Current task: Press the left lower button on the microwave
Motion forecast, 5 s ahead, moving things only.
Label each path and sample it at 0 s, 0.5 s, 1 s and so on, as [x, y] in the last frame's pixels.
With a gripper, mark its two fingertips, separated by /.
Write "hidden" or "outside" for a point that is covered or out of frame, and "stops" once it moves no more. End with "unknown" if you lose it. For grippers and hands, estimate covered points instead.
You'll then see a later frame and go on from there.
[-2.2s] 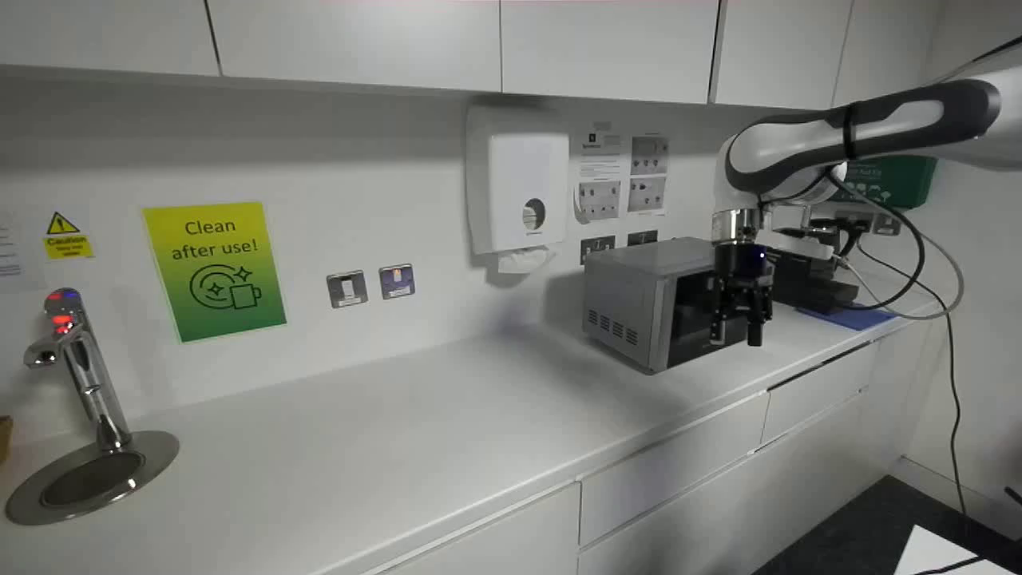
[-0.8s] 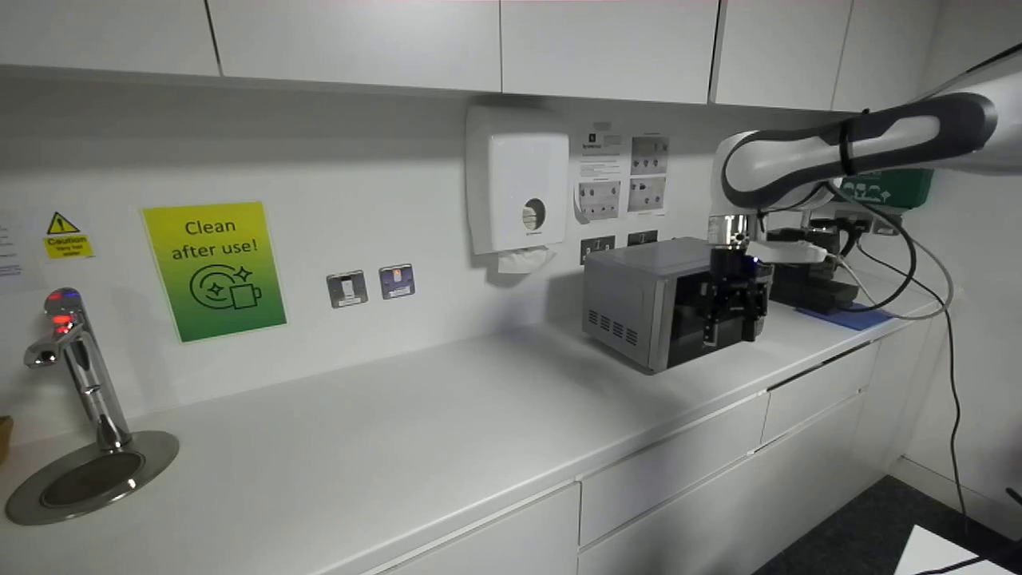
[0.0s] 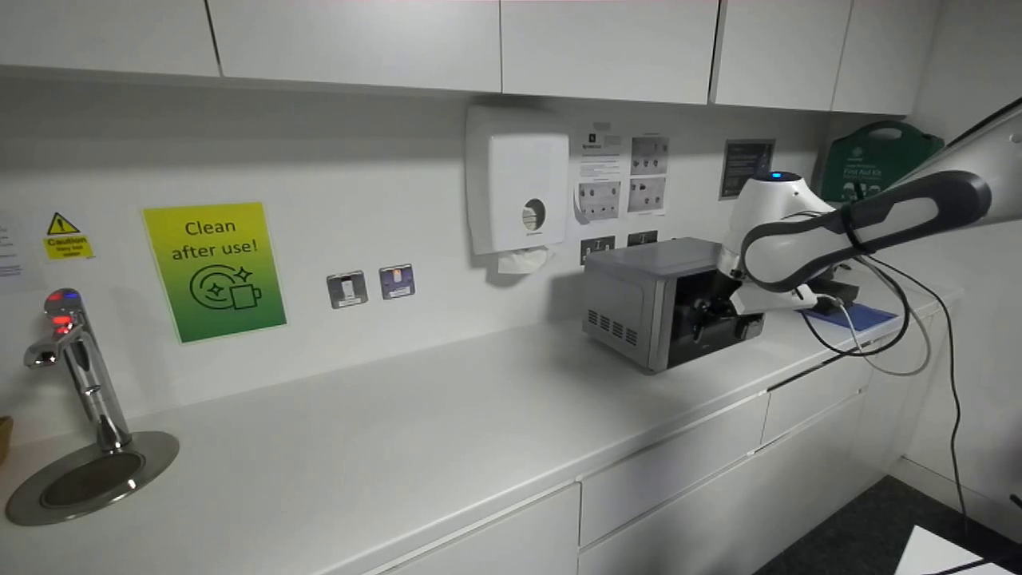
gripper: [736, 336]/[698, 341] [730, 322]/[690, 314] [728, 322]/[688, 311] [726, 317]/[687, 303] [738, 320]/[705, 300] [774, 307]/[746, 280] [822, 298]/[799, 266] [845, 281]/[823, 249] [825, 296]/[805, 264] [814, 301]/[794, 268] [817, 304]/[797, 271]

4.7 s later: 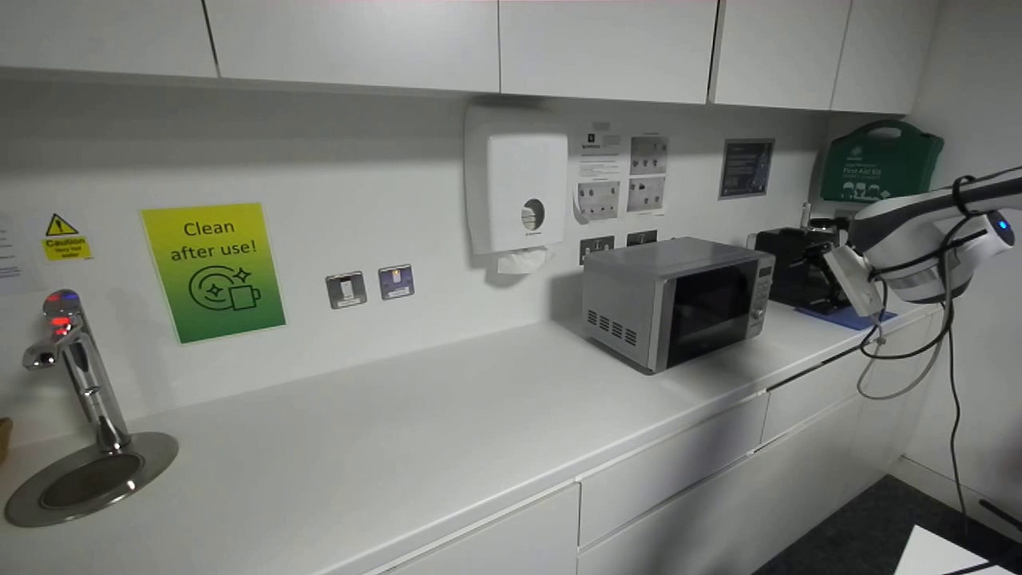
gripper: [814, 301]/[794, 268] [820, 306]/[802, 275] [808, 299]/[801, 287] [798, 289]/[798, 289] [788, 291]/[788, 291] [781, 299]/[781, 299] [776, 301]/[776, 301] [770, 301]/[770, 301] [764, 305]/[764, 305] [761, 301]/[761, 301] [764, 297]/[764, 297]

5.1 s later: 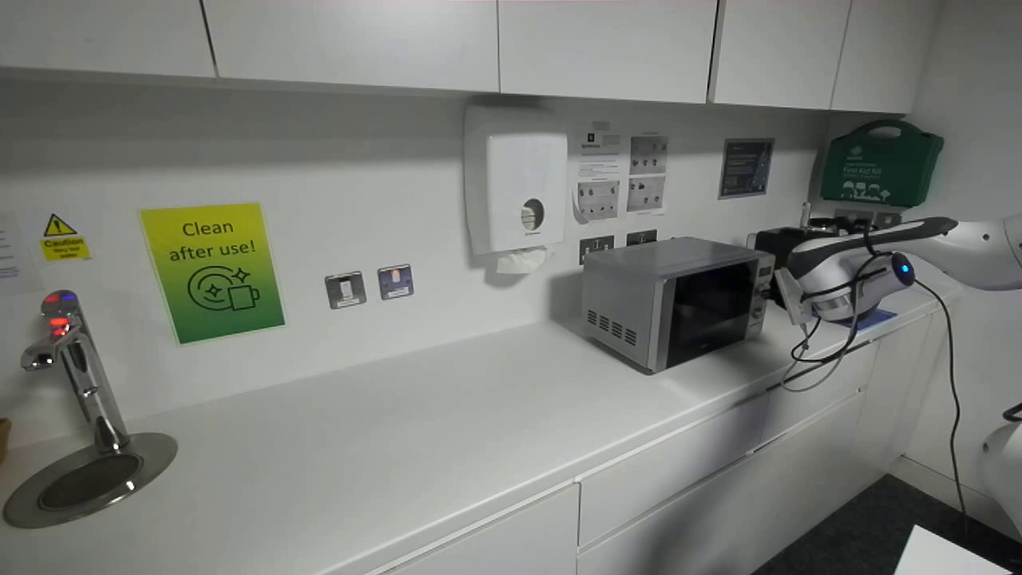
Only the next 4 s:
white cabinet door: [107, 35] [107, 35] [107, 35] [107, 35] [107, 35] [97, 32] [87, 28] [66, 21] hidden
gripper: [765, 297]/[765, 297] [763, 300]/[763, 300] [762, 301]/[762, 301] [762, 303]/[762, 303] [761, 304]/[761, 304] [764, 304]/[764, 304] [781, 311]/[781, 311] [804, 333]/[804, 333] [849, 342]/[849, 342]

